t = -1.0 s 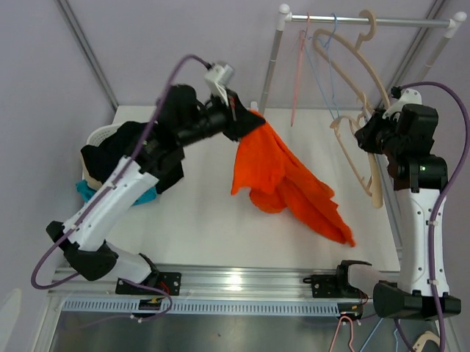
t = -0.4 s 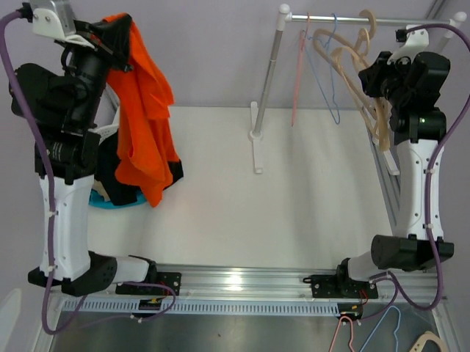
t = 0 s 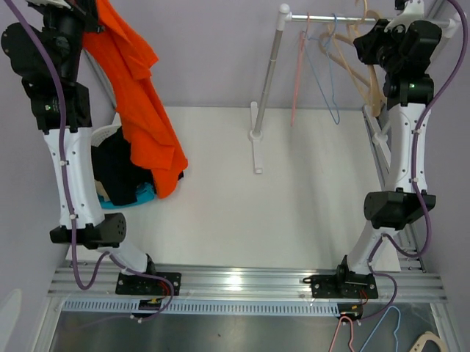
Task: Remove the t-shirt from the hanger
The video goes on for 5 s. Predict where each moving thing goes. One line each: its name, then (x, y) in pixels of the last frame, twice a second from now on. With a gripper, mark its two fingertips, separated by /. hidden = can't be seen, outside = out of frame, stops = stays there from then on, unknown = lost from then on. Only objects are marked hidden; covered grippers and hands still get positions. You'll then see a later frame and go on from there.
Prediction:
orange t-shirt: (138, 103) (149, 143) (146, 154) (143, 159) (140, 162) (140, 163) (140, 164) (140, 164) (138, 168) (144, 156) (129, 159)
thin beige hanger: (358, 59) (343, 61) (335, 66) (339, 65) stops
robot's left gripper: outside (104, 86)/(104, 86) (93, 108)/(93, 108) (75, 150)/(75, 150) (52, 171)/(69, 147) (80, 136)/(108, 117) (160, 134)/(184, 141) (167, 152)/(188, 164) (163, 165)/(163, 165) (153, 123)/(153, 123) (82, 132)/(82, 132)
robot's right gripper: (356, 41)/(359, 41) (338, 50)/(340, 50) (326, 57)/(350, 59) (348, 57)/(375, 61) (353, 52)/(382, 54) (348, 54)/(376, 56) (345, 60)/(373, 61) (343, 68)/(370, 68) (342, 72)/(369, 72) (339, 72)/(365, 72) (335, 71)/(361, 69)

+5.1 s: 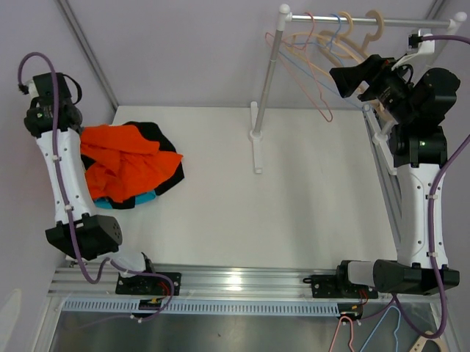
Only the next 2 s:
robot's left gripper: (62, 140)/(62, 140) (42, 154)/(70, 136) (93, 144)/(124, 133) (129, 174)/(155, 169) (135, 181)/(160, 178)
robot's right gripper: (333, 69)/(358, 67) (328, 71)/(352, 69) (326, 86)/(351, 85) (326, 149)/(350, 154) (323, 163)/(347, 167)

